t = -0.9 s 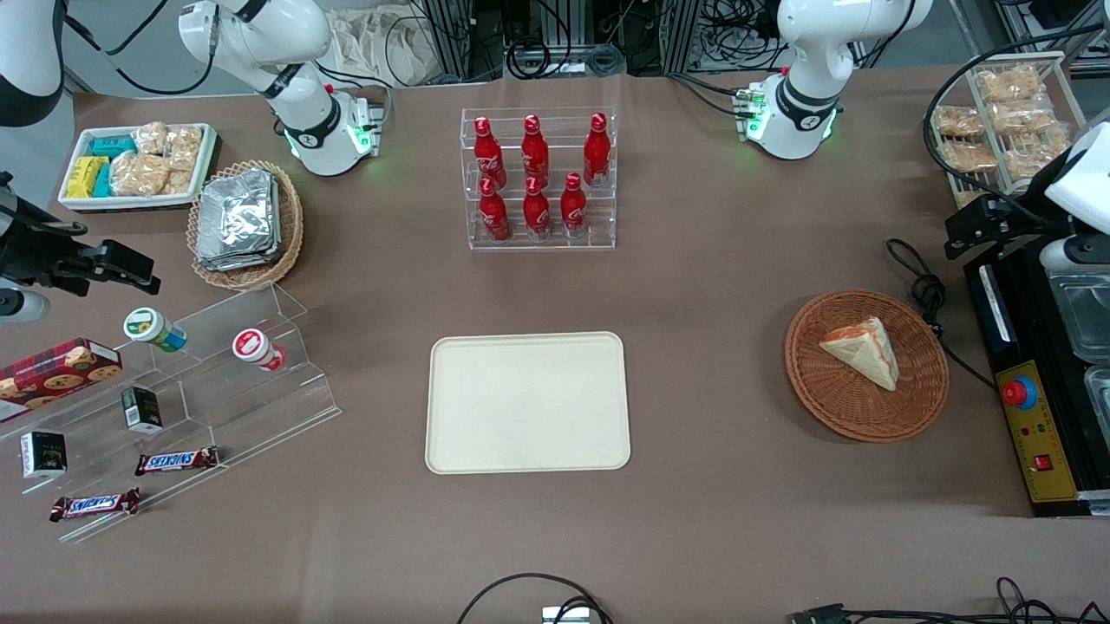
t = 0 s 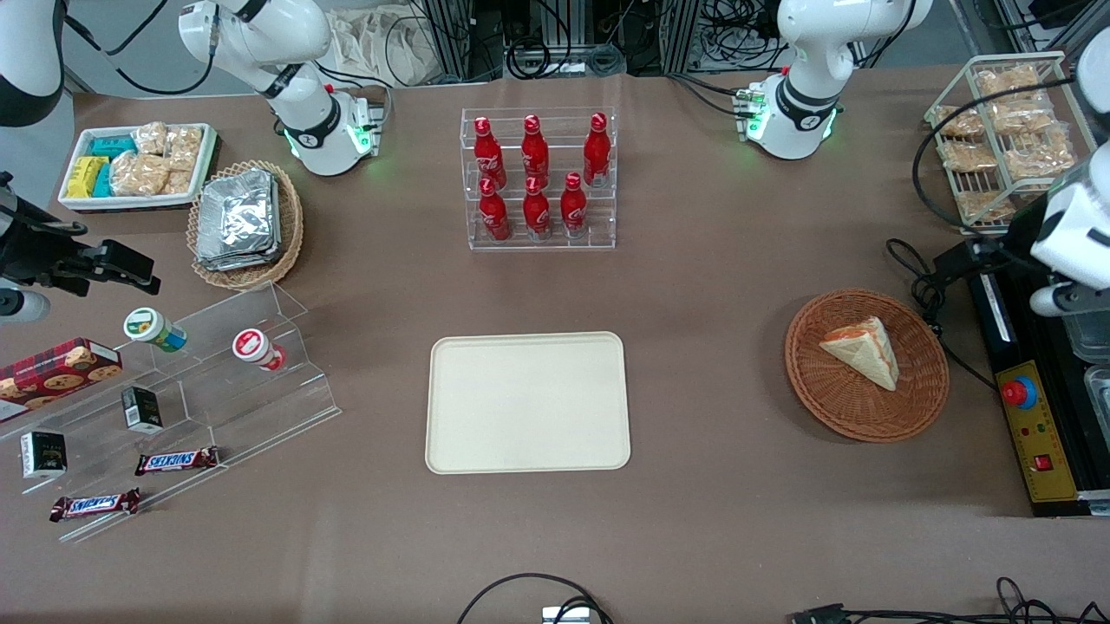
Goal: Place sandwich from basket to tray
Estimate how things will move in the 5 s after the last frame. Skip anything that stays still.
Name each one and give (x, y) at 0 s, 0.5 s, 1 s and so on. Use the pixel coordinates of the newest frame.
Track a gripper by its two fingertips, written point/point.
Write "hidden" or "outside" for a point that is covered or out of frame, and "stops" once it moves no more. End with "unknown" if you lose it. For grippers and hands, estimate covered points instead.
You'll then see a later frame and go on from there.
triangular sandwich: (865, 350) (865, 350) (865, 350) (865, 350) (865, 350) (865, 350) (864, 353) (858, 357) (851, 361) (840, 363) (794, 363)
gripper: (939, 281)/(1006, 271) (914, 313)/(967, 294) (886, 328)/(927, 303) (868, 340)/(901, 312) (859, 350)/(887, 321) (851, 358)/(877, 330) (854, 354)/(866, 341) (859, 349)/(874, 341) (862, 347)/(879, 342) (833, 344)/(853, 342) (788, 338)/(811, 339)

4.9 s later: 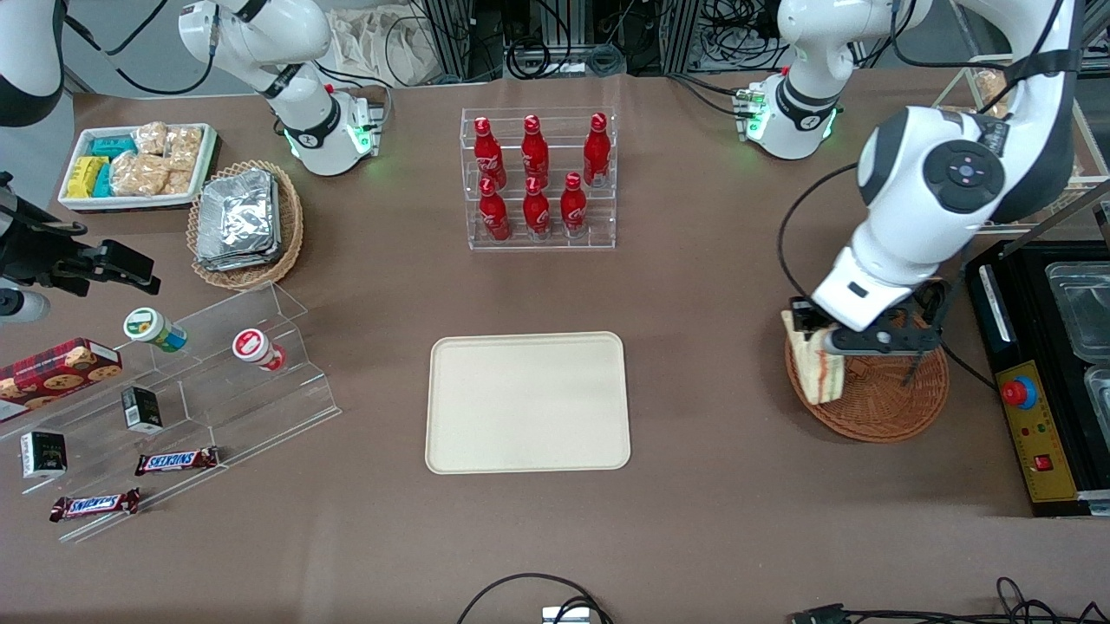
triangular sandwich: (815, 359) (728, 378) (648, 393) (599, 396) (589, 398) stops
gripper: (806, 337)/(829, 337) (721, 349)/(745, 352) (638, 364)/(661, 367) (590, 376)/(610, 378) (582, 381)/(601, 384) (579, 381)/(603, 385) (566, 384)/(607, 387) (562, 393)/(610, 388) (625, 407)/(678, 389) (749, 411)/(808, 385) (827, 389)/(892, 366)

